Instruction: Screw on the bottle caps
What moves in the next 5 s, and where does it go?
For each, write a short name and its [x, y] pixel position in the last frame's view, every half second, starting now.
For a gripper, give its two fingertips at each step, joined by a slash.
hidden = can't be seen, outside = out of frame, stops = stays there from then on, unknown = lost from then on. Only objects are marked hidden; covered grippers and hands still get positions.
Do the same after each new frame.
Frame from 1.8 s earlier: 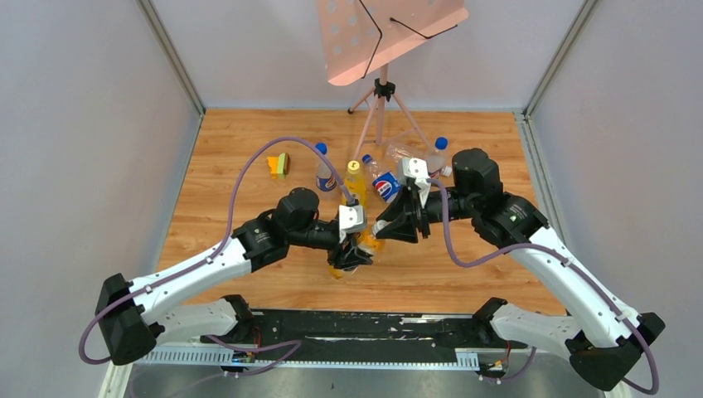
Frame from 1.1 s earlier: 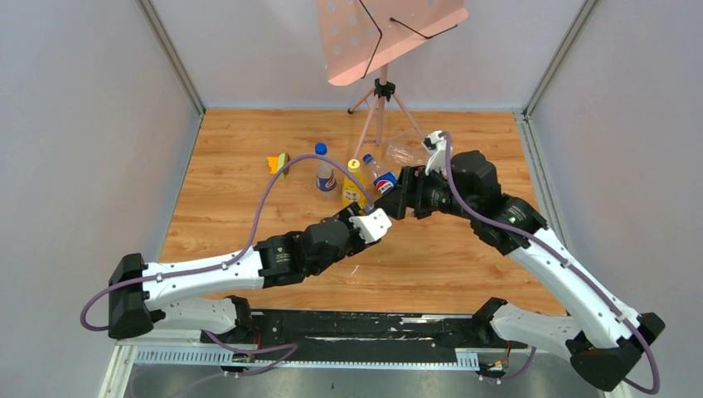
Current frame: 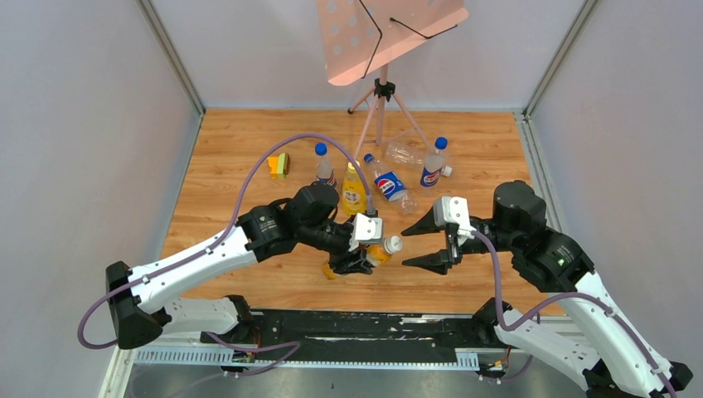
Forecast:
orange juice bottle with white cap: [359, 258] [359, 259] [352, 246] hidden hidden [350, 248] [350, 249] [345, 245] [338, 237] [348, 245] [349, 249]
robot's left gripper: [373, 253]/[372, 272] [376, 254]/[373, 273] [369, 247]/[369, 266] [344, 209]/[349, 228] [355, 228]/[356, 247] [360, 242]/[359, 261] [361, 243]/[359, 262] [352, 240]/[351, 258] [342, 219]/[345, 237] [354, 228]/[355, 246] [360, 242]/[358, 261]
robot's right gripper: [402, 261]/[400, 234] [398, 257]/[396, 238] [391, 246]/[391, 234] [373, 216]/[380, 216] [398, 241]/[407, 215] [395, 251]/[394, 227] [388, 253]/[386, 235] [378, 247]/[378, 234] [371, 221]/[377, 220] [396, 240]/[401, 216] [392, 253]/[390, 228]

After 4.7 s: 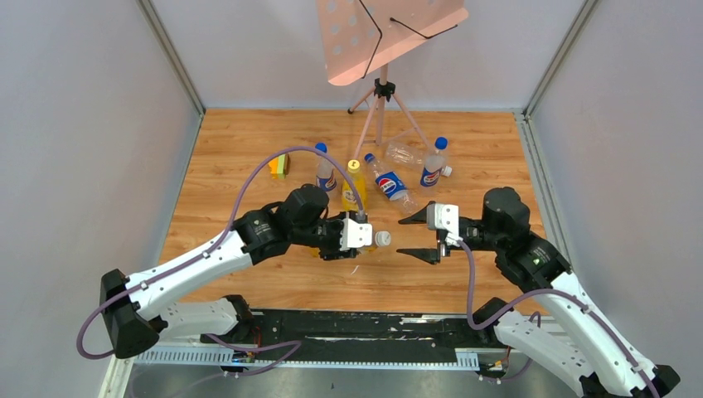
orange juice bottle with white cap: [348, 245] [349, 251] [348, 249] [341, 236] [341, 218] [344, 213] [348, 216] [351, 219] [358, 222] [365, 226] [369, 227]
robot's left gripper: [359, 235]/[358, 254] [361, 242]/[359, 261] [360, 244]/[358, 263] [348, 223]/[350, 242] [345, 201]/[352, 219] [349, 197]/[357, 215] [355, 204]/[363, 222] [349, 196]/[365, 228] [302, 166]/[333, 191] [273, 158]/[310, 175] [270, 156]/[308, 172]
robot's right gripper: [397, 249]/[397, 223] [389, 256]/[385, 233] [382, 255]/[379, 241] [373, 230]/[378, 223] [372, 212]/[385, 201] [368, 203]/[379, 186] [364, 194]/[369, 186] [367, 197]/[373, 190] [376, 210]/[383, 202] [367, 213]/[373, 205] [362, 215]/[371, 203]

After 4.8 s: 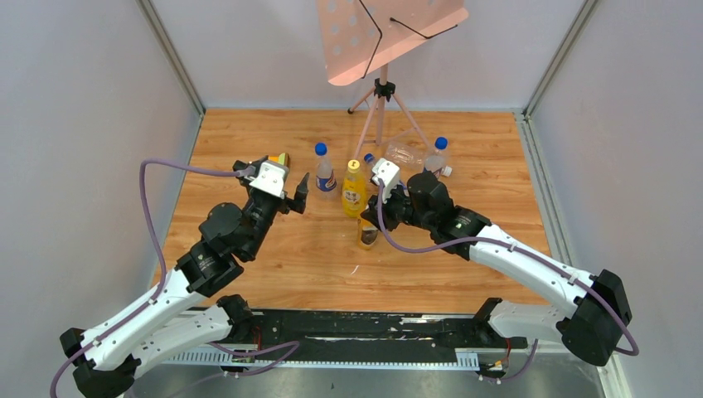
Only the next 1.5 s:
robot's left gripper: [269, 156]/[307, 172] [272, 156]/[309, 172] [272, 156]/[309, 173] [232, 161]/[274, 175]
robot's right gripper: [363, 212]/[370, 204] [360, 218]/[373, 201] [372, 204]/[400, 180] [464, 190]/[505, 176]

